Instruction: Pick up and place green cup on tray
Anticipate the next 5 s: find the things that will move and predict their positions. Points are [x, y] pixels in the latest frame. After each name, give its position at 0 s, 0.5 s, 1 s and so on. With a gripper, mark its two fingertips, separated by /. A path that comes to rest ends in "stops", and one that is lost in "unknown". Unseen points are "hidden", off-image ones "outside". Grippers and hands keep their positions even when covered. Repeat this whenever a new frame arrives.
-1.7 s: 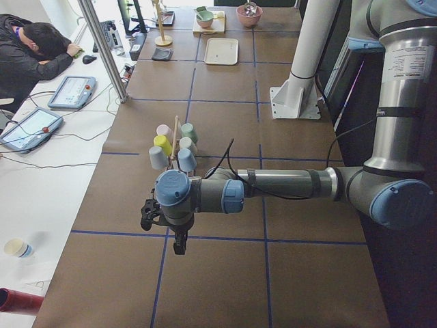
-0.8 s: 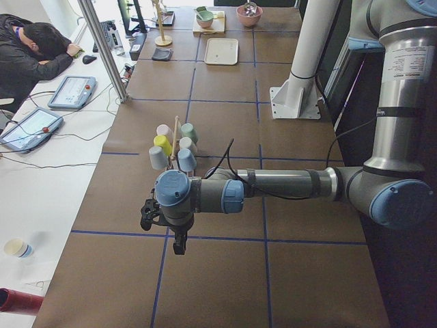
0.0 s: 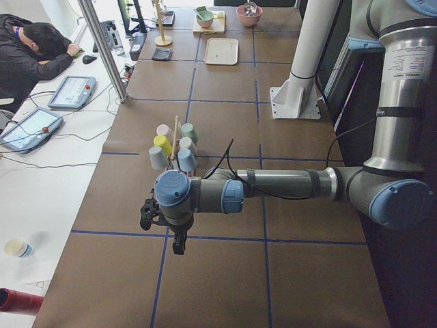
robot's right gripper: [218, 2]/outside [217, 3]/outside [217, 6]/[217, 2] [216, 16]/[217, 12] [219, 26]/[219, 21] [221, 33]/[222, 28] [223, 39]/[224, 34] [224, 42]/[225, 36] [224, 43]/[225, 37] [224, 43]/[225, 39] [224, 42]/[225, 41]

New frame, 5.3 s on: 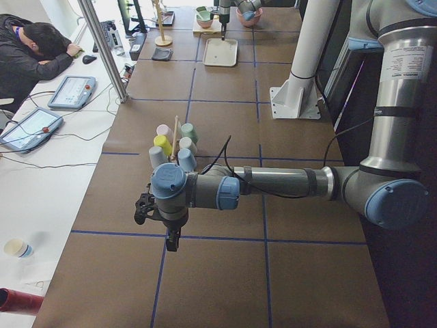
cream tray: [221, 53] [214, 52] [208, 52] [207, 59] [211, 74] [215, 89] [216, 98] stops
robot's left gripper: [176, 246]/[181, 220] [176, 246]/[181, 220] [176, 246]/[181, 220] [176, 246]/[181, 220] [177, 247]/[182, 221] [178, 248]/[182, 222] [178, 248]/[183, 222] [176, 244]/[181, 218] [165, 210]/[175, 188] [170, 169]/[184, 153] [180, 140]/[197, 133]
robot's right gripper: [224, 40]/[224, 40] [220, 34]/[220, 34] [212, 33]/[212, 33] [211, 52]/[212, 52] [218, 72]/[218, 72] [220, 75]/[220, 75] [221, 77]/[221, 76] [219, 76]/[221, 73] [212, 64]/[215, 60] [206, 46]/[209, 41] [207, 39]/[209, 33]

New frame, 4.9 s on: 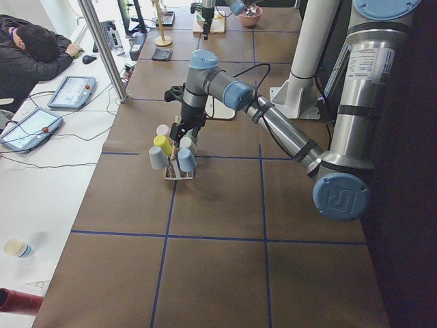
robot's left gripper: [176, 148]/[193, 139] [185, 117]/[203, 117] [186, 109]/[205, 117] [191, 108]/[207, 121] [191, 107]/[205, 120] [193, 112]/[205, 123] [191, 119]/[202, 130] [190, 125]/[200, 135] [187, 127]/[197, 137] [184, 128]/[194, 139] [182, 130]/[192, 141]
robot's right gripper: [207, 41]/[209, 35] [208, 35]/[210, 28] [211, 32]/[211, 25] stops

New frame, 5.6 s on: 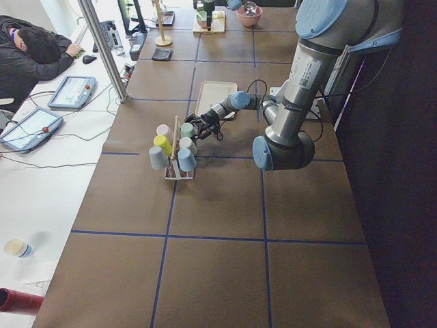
green cup: [188, 133] [187, 130] [186, 128] [185, 126] [185, 124] [185, 120] [186, 107] [187, 94] [190, 86] [197, 84] [204, 81]
robot's left gripper: [181, 131]/[190, 141] [180, 131]/[188, 139] [178, 128]/[186, 137] [178, 126]/[186, 134] [179, 123]/[186, 132] [179, 119]/[186, 128] [176, 113]/[184, 122] [175, 93]/[183, 105] [184, 84]/[193, 97] [191, 84]/[201, 90] [198, 83]/[207, 84]

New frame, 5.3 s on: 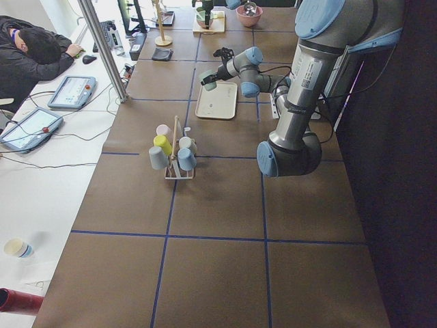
green cup: [208, 80] [212, 83] [213, 86] [213, 88] [213, 89] [213, 91] [214, 93] stops
robot's left gripper: [202, 84]/[210, 82] [207, 87]/[215, 81] [210, 93]/[218, 87] [209, 93]/[217, 87] [209, 94]/[217, 88] [208, 94]/[217, 88] [208, 94]/[218, 88] [207, 94]/[218, 86] [204, 84]/[216, 76] [192, 79]/[204, 72] [175, 94]/[187, 84]

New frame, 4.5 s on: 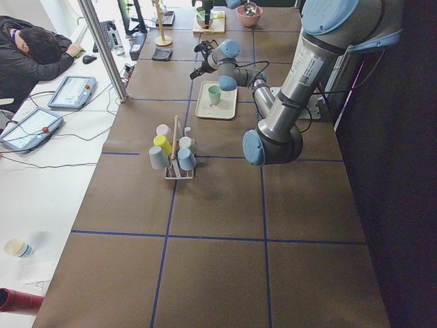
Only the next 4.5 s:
robot's left gripper: [193, 78]/[205, 72] [176, 92]/[189, 82] [157, 132]/[166, 115] [145, 194]/[156, 173] [171, 239]/[180, 215] [184, 245]/[192, 221] stops
robot's right gripper: [208, 30]/[209, 22] [207, 28]/[207, 21] [205, 20]/[206, 13] [208, 10]/[208, 4] [212, 6]/outside [213, 6]/[213, 1] [216, 7]/[216, 3] [216, 4]/outside stops

